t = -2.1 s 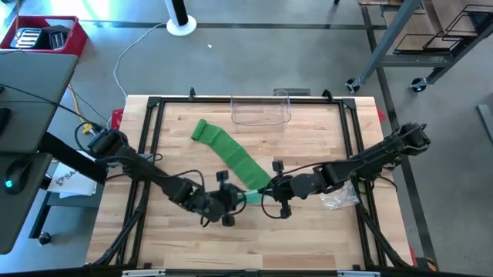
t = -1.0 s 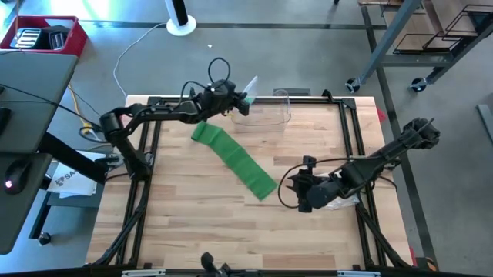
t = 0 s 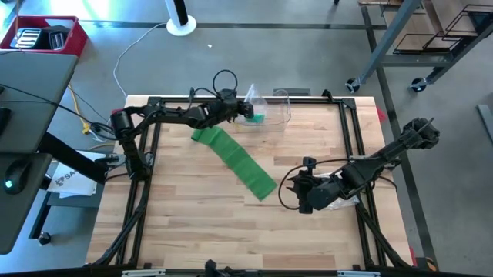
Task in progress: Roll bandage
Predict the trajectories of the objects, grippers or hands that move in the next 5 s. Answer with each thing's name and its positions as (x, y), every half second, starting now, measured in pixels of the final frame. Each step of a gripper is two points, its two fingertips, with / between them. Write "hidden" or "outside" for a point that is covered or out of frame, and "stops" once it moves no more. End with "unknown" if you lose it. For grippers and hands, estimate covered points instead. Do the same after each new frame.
bagged teal roll: (254, 106) (249, 107) (244, 109) stops
robot's left gripper: (247, 103)/(248, 103) (229, 101)/(235, 103) (212, 115)/(218, 120) (187, 150)/(193, 154) (185, 143)/(191, 146) (191, 136)/(197, 141) (190, 139)/(191, 140) (194, 140)/(194, 140) (186, 142)/(191, 145) (184, 137)/(191, 139) (187, 138)/(193, 141)
robot's right gripper: (286, 187)/(287, 180) (287, 187)/(287, 181) (286, 186)/(287, 180) (279, 191)/(280, 184) (274, 190)/(274, 184) stops

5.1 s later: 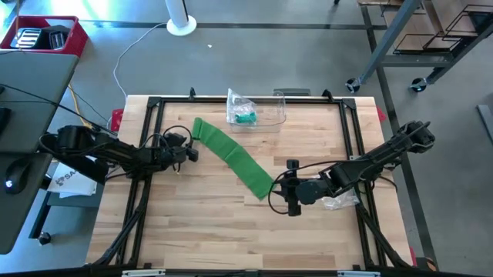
green bandage: (233, 158) (234, 157) (234, 157) (234, 157) (234, 157) (235, 156) (236, 155) (238, 153) (243, 158) (246, 160) (245, 162)
robot's left gripper: (187, 138)/(193, 140) (192, 133)/(198, 136) (192, 134)/(198, 139) (188, 137)/(194, 141) (188, 133)/(194, 136) (192, 131)/(197, 133) (200, 128)/(200, 128) (203, 123)/(203, 123) (220, 138)/(220, 138) (217, 139)/(217, 139) (216, 139)/(216, 140)
robot's right gripper: (272, 190)/(272, 184) (272, 191)/(272, 184) (272, 191)/(272, 184) (272, 191)/(272, 184) (272, 191)/(272, 184) (272, 191)/(272, 184) (273, 191)/(273, 184) (274, 193)/(274, 186) (280, 199)/(279, 192) (270, 204)/(268, 198) (267, 193)/(266, 190)

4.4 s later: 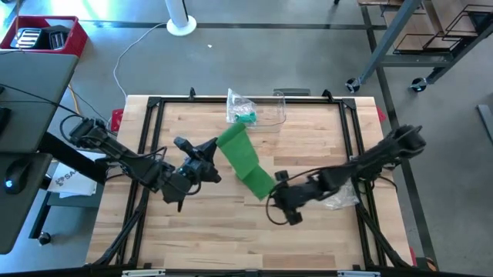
green bandage: (246, 160) (245, 162) (247, 167) (259, 186) (279, 177) (286, 175) (280, 178) (273, 183) (271, 198) (269, 211) (262, 193)
robot's left gripper: (217, 139)/(217, 139) (216, 139)/(216, 140) (212, 136)/(213, 136) (213, 147)/(213, 147) (234, 168)/(234, 168) (251, 204)/(251, 204) (253, 231)/(253, 231) (250, 223)/(250, 223) (252, 215)/(252, 215) (248, 208)/(248, 208) (247, 150)/(247, 150)
robot's right gripper: (272, 205)/(270, 199) (267, 194)/(266, 189) (287, 213)/(287, 213) (310, 228)/(310, 228) (320, 183)/(320, 183) (313, 126)/(313, 126) (303, 106)/(303, 106) (289, 128)/(289, 128) (282, 156)/(282, 155) (284, 186)/(283, 180) (290, 198)/(289, 192)

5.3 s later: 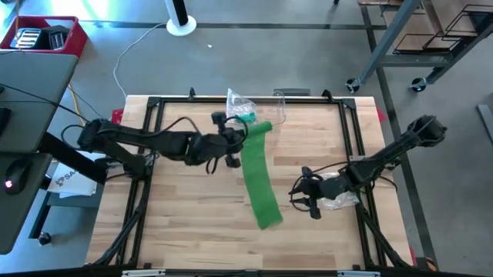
green bandage: (258, 173) (256, 171) (255, 169) (255, 168) (261, 169) (266, 169) (271, 171) (271, 176) (273, 177) (281, 173) (287, 191)
robot's left gripper: (245, 130)/(245, 130) (236, 123)/(236, 123) (232, 130)/(232, 130) (221, 131)/(221, 131) (218, 139)/(218, 139) (223, 164)/(223, 164) (226, 162)/(226, 162) (207, 146)/(207, 146) (219, 161)/(219, 161) (237, 163)/(237, 163) (238, 157)/(238, 157)
robot's right gripper: (289, 201)/(288, 195) (272, 211)/(270, 202) (267, 205)/(266, 202) (288, 220)/(288, 220) (309, 222)/(309, 222) (316, 170)/(316, 170) (317, 194)/(317, 194) (327, 242)/(327, 242) (331, 197)/(331, 197) (322, 186)/(322, 186) (327, 234)/(327, 234)

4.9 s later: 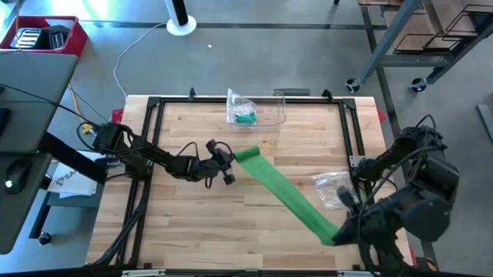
green bandage: (287, 195) (288, 177) (293, 163) (290, 164) (272, 188) (265, 195) (260, 198) (254, 201) (255, 196) (257, 190) (244, 180)
robot's left gripper: (237, 154)/(237, 154) (247, 176)/(247, 176) (260, 209)/(260, 209) (263, 222)/(263, 222) (251, 235)/(251, 235) (229, 193)/(229, 193) (239, 211)/(239, 211) (237, 197)/(237, 197) (244, 206)/(244, 206) (242, 164)/(242, 164) (219, 144)/(219, 144)
robot's right gripper: (332, 244)/(332, 244) (325, 179)/(325, 179) (325, 93)/(325, 93) (319, 73)/(319, 73) (295, 104)/(295, 104) (269, 166)/(269, 166) (273, 203)/(273, 203) (276, 204)/(276, 198) (287, 217)/(284, 210) (285, 222)/(282, 215) (261, 213)/(258, 206)

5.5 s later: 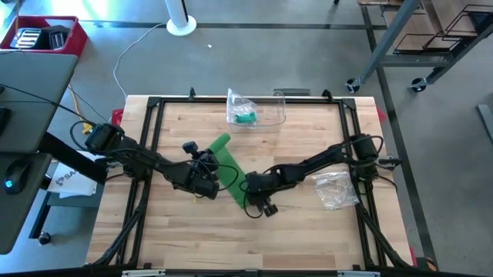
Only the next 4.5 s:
green bandage: (230, 171) (241, 178) (256, 189) (265, 198) (258, 193) (260, 185) (263, 187) (262, 178) (268, 182) (285, 205)
robot's left gripper: (211, 148)/(211, 148) (207, 153)/(207, 153) (234, 179)/(234, 179) (232, 170)/(232, 170) (231, 175)/(231, 175) (226, 162)/(226, 162) (221, 159)/(221, 159) (227, 172)/(227, 172) (236, 176)/(236, 176) (241, 160)/(241, 160)
robot's right gripper: (252, 204)/(250, 200) (277, 214)/(277, 214) (290, 201)/(290, 201) (297, 234)/(297, 234) (287, 213)/(287, 213) (299, 225)/(299, 225) (305, 226)/(305, 226) (304, 182)/(304, 182) (300, 184)/(300, 184) (325, 260)/(325, 260)

